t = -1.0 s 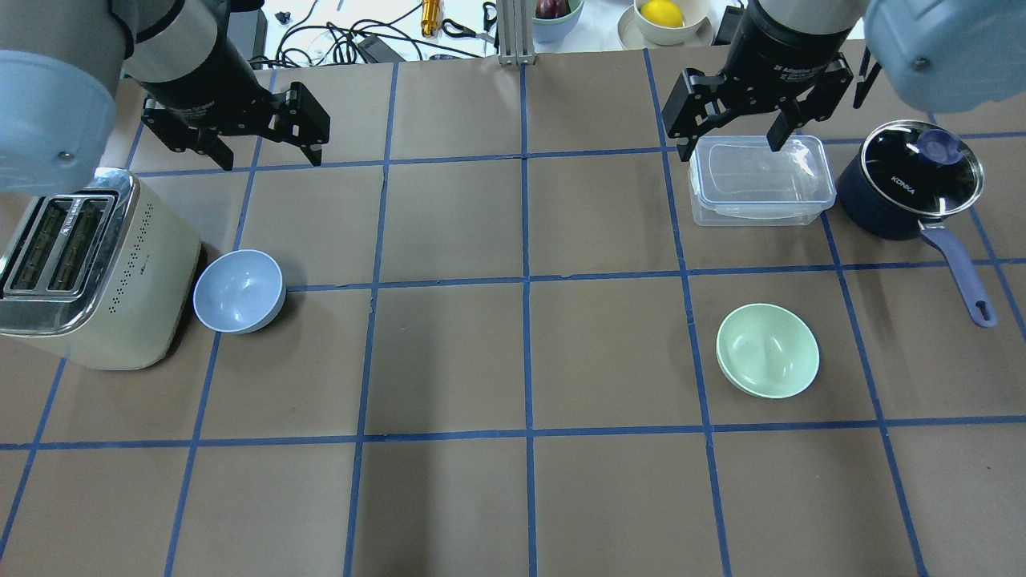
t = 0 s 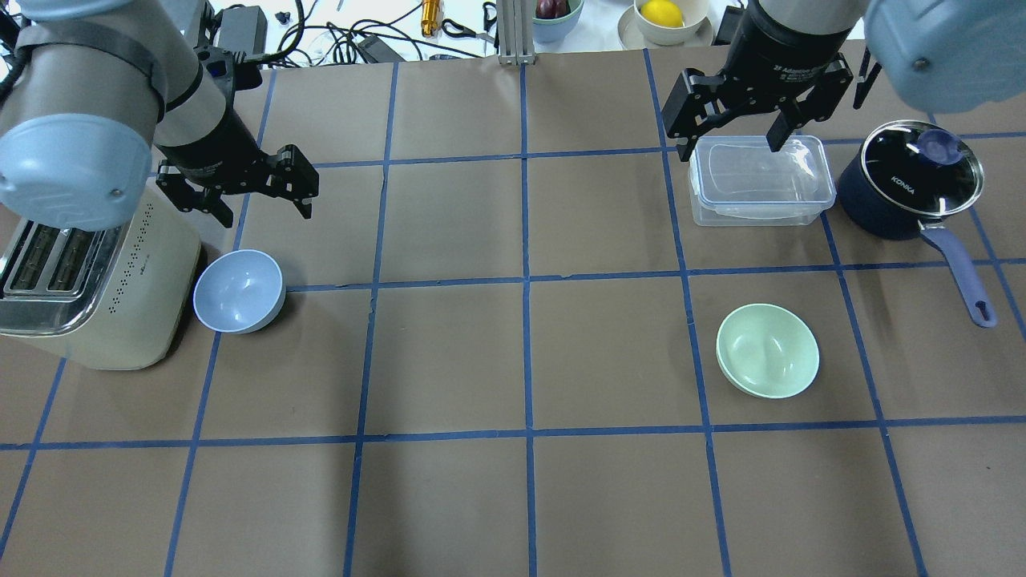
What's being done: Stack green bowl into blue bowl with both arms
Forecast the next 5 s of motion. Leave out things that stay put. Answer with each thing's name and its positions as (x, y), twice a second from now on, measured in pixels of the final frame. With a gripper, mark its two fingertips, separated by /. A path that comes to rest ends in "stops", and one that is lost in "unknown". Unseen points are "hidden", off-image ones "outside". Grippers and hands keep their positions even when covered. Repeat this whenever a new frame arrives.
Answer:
blue bowl: (239, 292) (239, 292) (239, 292) (240, 288) (291, 280) (432, 268) (488, 267) (514, 274) (522, 274) stops
green bowl: (768, 351) (768, 351) (768, 351) (768, 351) (768, 351) (768, 351) (767, 349) (750, 320) (714, 265) (605, 233) (533, 247)
robot's left gripper: (235, 220)/(306, 212) (230, 263)/(290, 256) (244, 287)/(299, 282) (263, 285)/(288, 283) (321, 266)/(324, 265) (474, 249)/(477, 248) (527, 246)/(530, 245) (550, 255)/(553, 254) (518, 202)/(567, 187) (394, 170)/(466, 162) (248, 180)/(330, 176)
robot's right gripper: (685, 154)/(767, 146) (684, 155)/(767, 147) (693, 158)/(775, 149) (782, 176)/(862, 169) (813, 247)/(884, 244) (785, 330)/(849, 328) (785, 353)/(820, 351) (796, 321)/(799, 321) (761, 270)/(764, 270) (645, 243)/(648, 244) (572, 256)/(575, 256)

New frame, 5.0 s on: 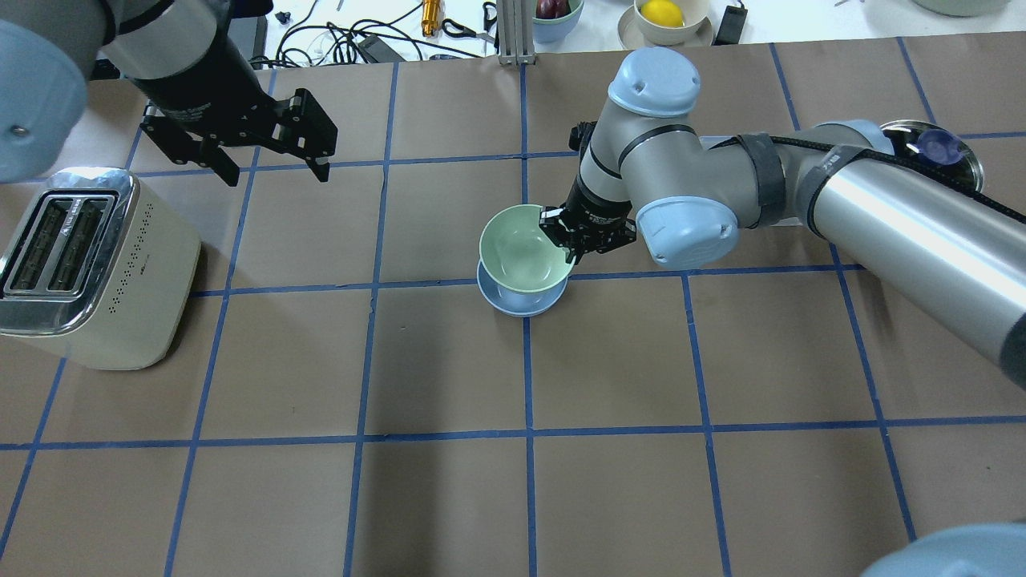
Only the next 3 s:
robot's left gripper: (244, 180)/(326, 175) (221, 163)/(305, 157) stops
robot's right gripper: (572, 257)/(575, 257) (567, 268)/(573, 269) (558, 229)/(605, 236) (625, 165)/(698, 172) (712, 137)/(796, 140) (722, 133)/(810, 134) (722, 132)/(809, 133)

